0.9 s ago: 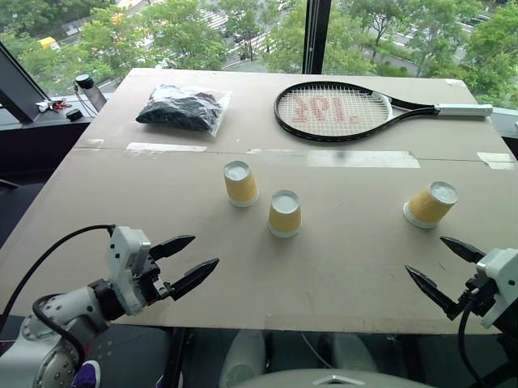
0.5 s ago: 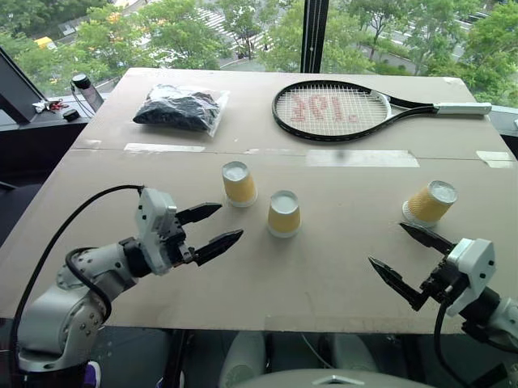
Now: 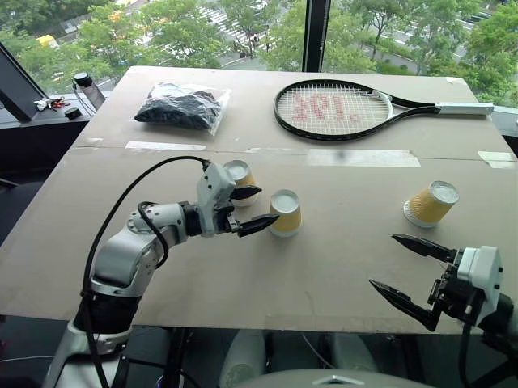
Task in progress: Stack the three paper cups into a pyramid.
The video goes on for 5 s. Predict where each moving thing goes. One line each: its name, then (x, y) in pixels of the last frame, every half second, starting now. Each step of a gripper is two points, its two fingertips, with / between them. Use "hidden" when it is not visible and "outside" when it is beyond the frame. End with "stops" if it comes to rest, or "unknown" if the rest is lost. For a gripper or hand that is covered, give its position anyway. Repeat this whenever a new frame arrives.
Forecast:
yellow paper cup: (285, 214) (289, 212) (313, 202) (319, 200) stops
yellow paper cup: (430, 205) (430, 205) (430, 205) (430, 205) (430, 205) (430, 205) (381, 205) (354, 205) (350, 205) (353, 205) (355, 205)
left gripper: (261, 189)/(280, 216) (284, 193)/(298, 214) (313, 185)/(325, 205) (312, 179)/(325, 205) (291, 189)/(302, 222) (267, 203)/(276, 242) (251, 213)/(259, 253) (241, 222)/(249, 261) (229, 224)/(238, 264) (210, 206)/(226, 236) (218, 175)/(238, 197)
right gripper: (392, 235)/(369, 280) (405, 234)/(376, 275) (412, 237)/(379, 274) (427, 227)/(387, 256) (435, 209)/(402, 226) (442, 189)/(419, 194) (391, 181)/(370, 194) (361, 180)/(341, 198) (354, 179)/(336, 200) (358, 173)/(337, 204) (372, 181)/(355, 228)

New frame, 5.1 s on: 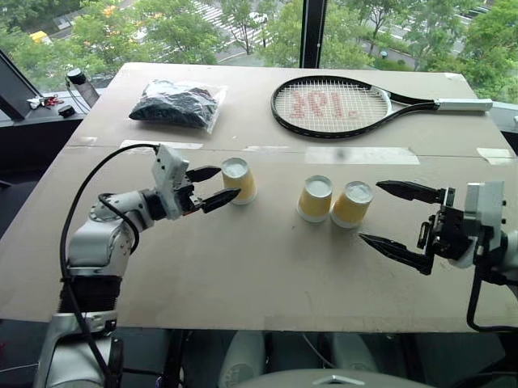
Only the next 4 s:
yellow paper cup: (240, 183) (252, 176) (252, 176) (262, 158) (349, 154) (355, 167) (359, 174) stops
left gripper: (221, 169)/(241, 189) (235, 162)/(254, 182) (246, 157)/(265, 171) (257, 141)/(274, 154) (352, 129)/(366, 151) (361, 142)/(375, 167) (353, 136)/(370, 168) (301, 125)/(321, 150) (235, 200)/(255, 219)
right gripper: (376, 183)/(359, 234) (385, 204)/(367, 257) (388, 201)/(367, 253) (393, 200)/(368, 248) (445, 196)/(410, 235) (474, 214)/(437, 252) (476, 213)/(441, 252) (471, 200)/(438, 236) (470, 205)/(439, 235)

